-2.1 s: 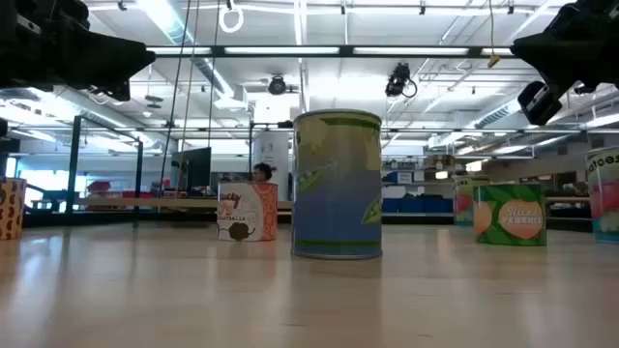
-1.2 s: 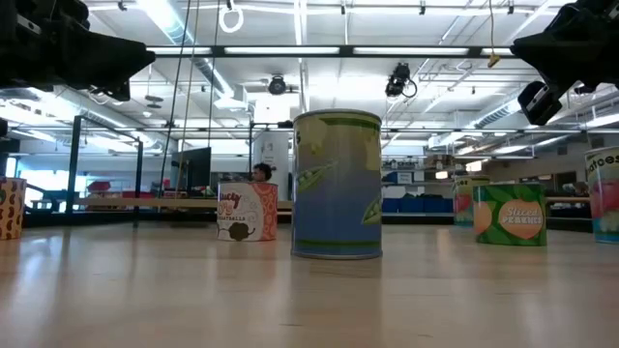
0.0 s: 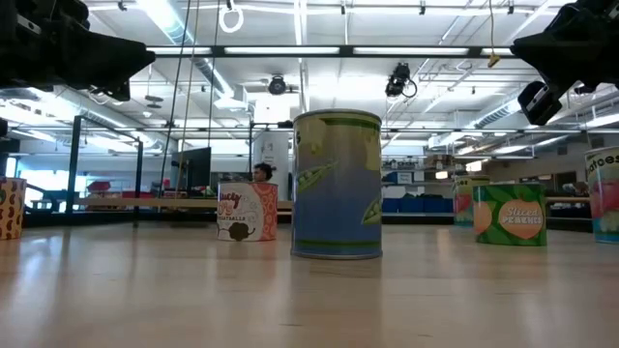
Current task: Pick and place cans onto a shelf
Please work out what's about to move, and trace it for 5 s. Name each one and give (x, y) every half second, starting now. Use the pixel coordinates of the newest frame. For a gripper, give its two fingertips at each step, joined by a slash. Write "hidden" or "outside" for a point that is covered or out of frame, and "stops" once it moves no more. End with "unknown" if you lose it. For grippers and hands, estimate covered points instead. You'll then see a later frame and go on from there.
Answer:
blue and yellow peas can: (337, 184) (337, 184) (337, 184) (337, 184) (337, 184) (337, 184) (337, 184) (336, 182) (323, 172) (260, 95) (264, 110)
robot's right gripper: (512, 49)/(510, 52) (512, 49)/(510, 53) (505, 49)/(503, 52) outside outside (345, 24)/(324, 63) (347, 97)/(292, 120) (368, 152)/(309, 161) (322, 130)/(303, 144) (249, 79)/(275, 84) (260, 127)/(288, 131)

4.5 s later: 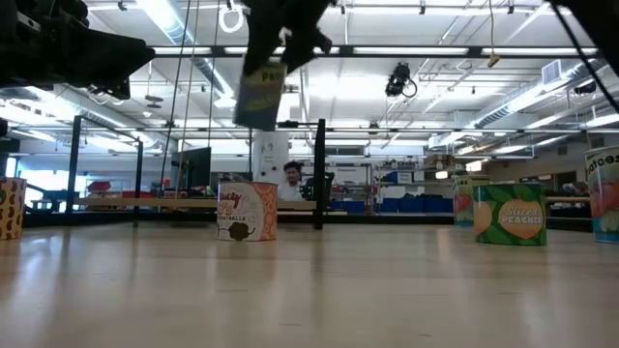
blue and yellow peas can: (260, 95) (264, 110) (267, 125) (266, 129) (276, 154) (280, 168) (283, 188) (304, 196) (329, 201) (354, 207) (341, 197)
robot's right gripper: (249, 79)/(275, 84) (260, 127)/(288, 131) (256, 114)/(292, 121) (247, 116)/(288, 123) (259, 138)/(298, 141) (260, 152)/(300, 155) (260, 155)/(300, 158) (248, 136)/(283, 131) (383, 157)/(332, 152) (395, 208)/(335, 205) (381, 225)/(313, 219)

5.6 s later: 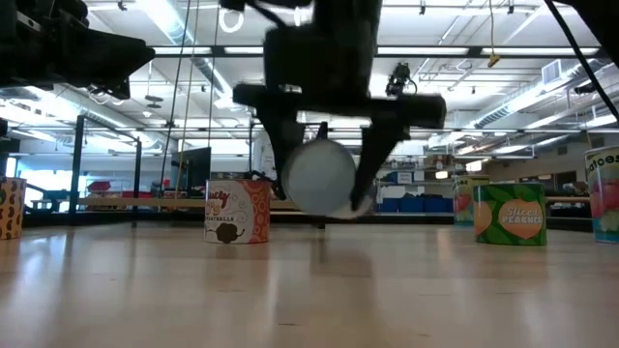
blue and yellow peas can: (327, 180) (265, 101) (249, 118) (266, 148) (251, 160) (240, 160) (230, 161) (228, 167) (229, 171) stops
robot's right gripper: (352, 209)/(290, 194) (224, 97)/(226, 89) (227, 126)/(256, 126) (246, 134)/(279, 133) (231, 148)/(264, 151) (216, 140)/(247, 150) (206, 132)/(234, 141) (203, 130)/(235, 140) (221, 111)/(240, 107) (245, 154)/(253, 145) (206, 155)/(222, 154)

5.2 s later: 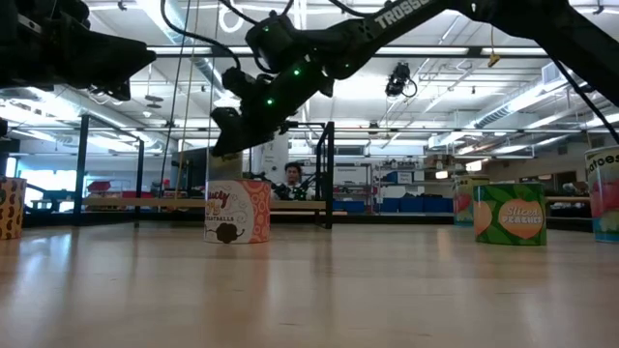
blue and yellow peas can: (225, 172) (225, 173) (225, 173) (225, 173) (226, 173) (236, 174) (247, 176) stops
robot's right gripper: (211, 152)/(229, 149) (217, 120)/(226, 120) (216, 120)/(225, 121) (210, 134)/(220, 133) (214, 149)/(223, 147) (230, 160)/(240, 154) (239, 162)/(249, 155) (248, 87)/(254, 85) outside outside outside

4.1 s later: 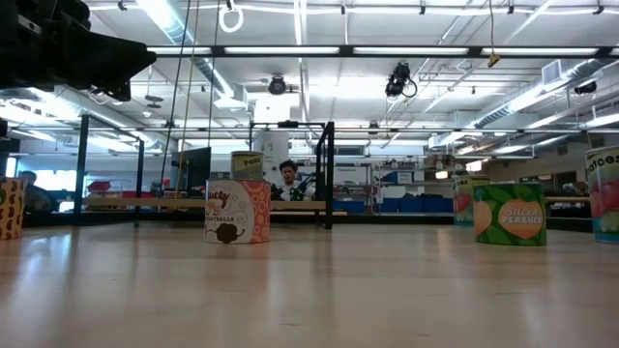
carrots can: hidden hidden hidden hidden hidden hidden (320, 157) (299, 170) (265, 192) stops
robot's left gripper: (153, 57)/(144, 50) (153, 57)/(144, 50) (153, 57)/(144, 49) (153, 57)/(144, 49) (153, 57)/(144, 50) (153, 57)/(144, 49) (153, 57)/(144, 50) (153, 56)/(144, 47) (152, 48)/(143, 36) (163, 73)/(146, 48) (185, 107)/(175, 86)
robot's right gripper: outside outside outside outside outside outside (405, 112)/(389, 122) (301, 166)/(292, 162) (277, 174)/(270, 172) (282, 139)/(277, 144) (360, 73)/(353, 84)

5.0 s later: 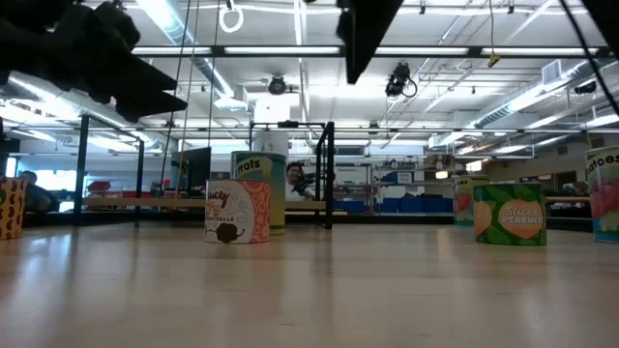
carrots can: (260, 193) (260, 193) (260, 193) (267, 194) (269, 184) (253, 136) (236, 151) (238, 172) (244, 170) stops
robot's left gripper: (185, 107)/(175, 86) (240, 117)/(237, 99) (260, 154)/(250, 144) (268, 174)/(263, 170) (270, 168)/(271, 162) (228, 115)/(241, 110) (227, 132)/(243, 127) (229, 151)/(247, 150) (234, 151)/(251, 147) (236, 155)/(255, 152) (241, 148)/(261, 144)
robot's right gripper: (360, 73)/(353, 84) (382, 95)/(379, 103) (395, 146)/(392, 146) (384, 134)/(382, 142) (383, 134)/(381, 142) (371, 130)/(371, 138) (364, 132)/(364, 140) (360, 130)/(361, 138) stops

